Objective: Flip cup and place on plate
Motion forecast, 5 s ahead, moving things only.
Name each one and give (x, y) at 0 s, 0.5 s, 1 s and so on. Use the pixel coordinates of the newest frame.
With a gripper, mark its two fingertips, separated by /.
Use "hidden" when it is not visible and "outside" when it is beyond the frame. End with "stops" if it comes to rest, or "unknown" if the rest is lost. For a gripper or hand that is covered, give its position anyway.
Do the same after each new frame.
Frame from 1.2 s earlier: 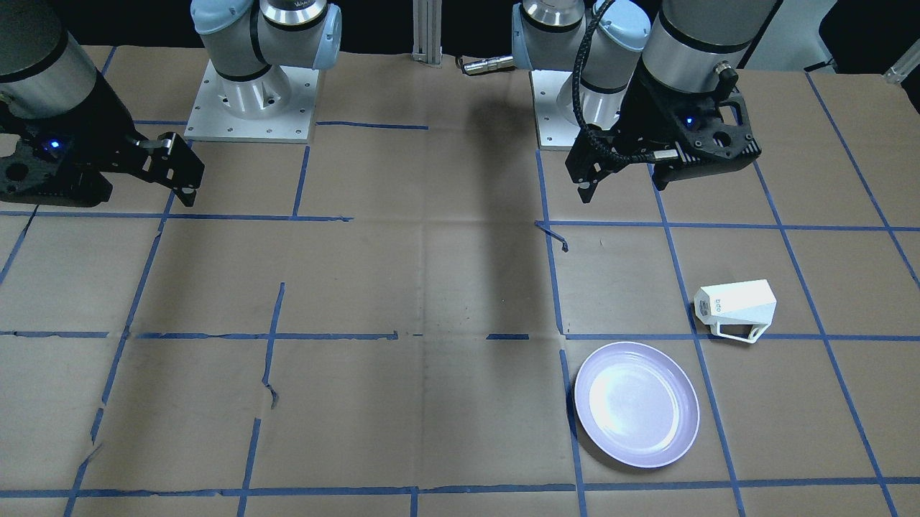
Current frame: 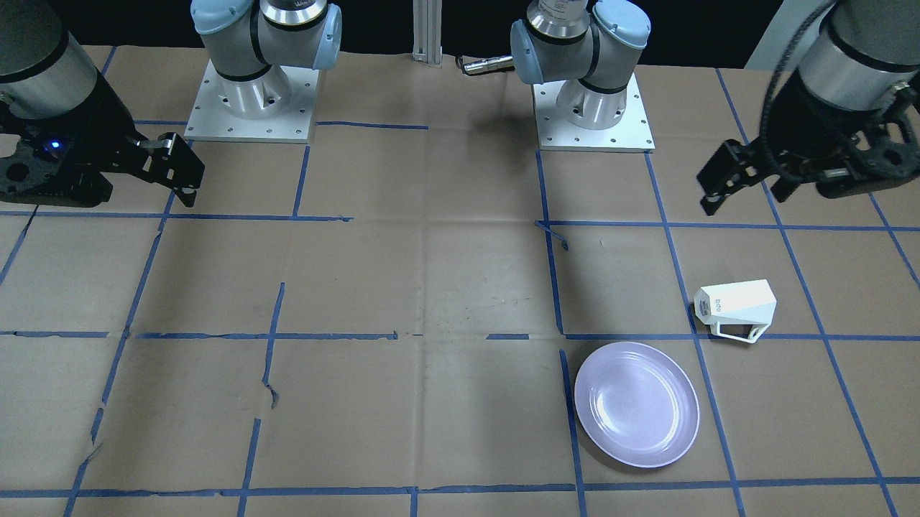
white faceted cup: (736, 307) (736, 307) (736, 307) (736, 307) (736, 307) (736, 307) (743, 303) (753, 298) (762, 292) (785, 260) (800, 234)
robot's left gripper: (774, 198)/(709, 209) (919, 194)/(856, 194) outside/(877, 191) (885, 252)/(859, 238) (815, 288)/(816, 266) (764, 299)/(780, 274) (746, 301)/(766, 278) (745, 298)/(755, 286) (770, 280)/(771, 279) (825, 223)/(826, 222) (813, 223)/(813, 222)

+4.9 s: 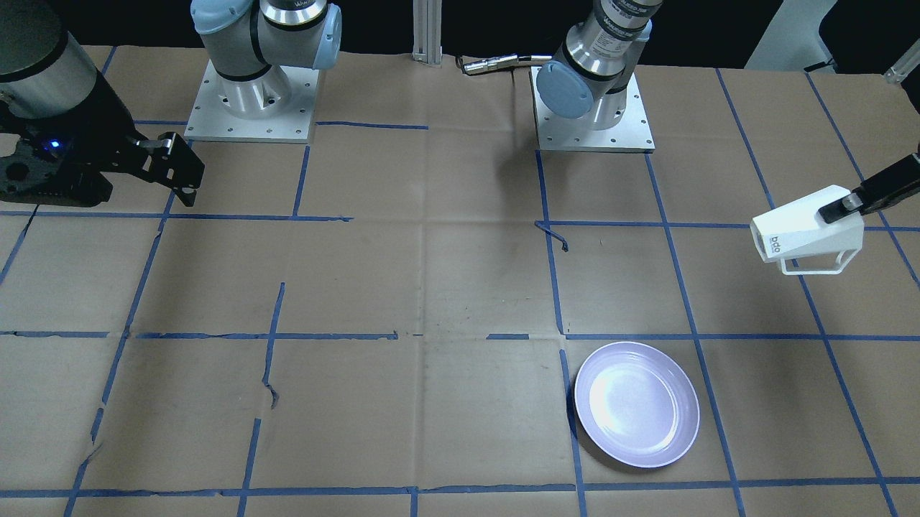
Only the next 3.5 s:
white faceted cup: (806, 228) (753, 279) (713, 324) (681, 366) (656, 385) (645, 382) stops
robot's left gripper: (819, 218)/(819, 218) (748, 271)/(747, 271) (688, 301)/(686, 301) (652, 345)/(650, 345) (631, 384)/(629, 384) (623, 385)/(620, 385) (648, 367)/(609, 370) (648, 288)/(586, 293)

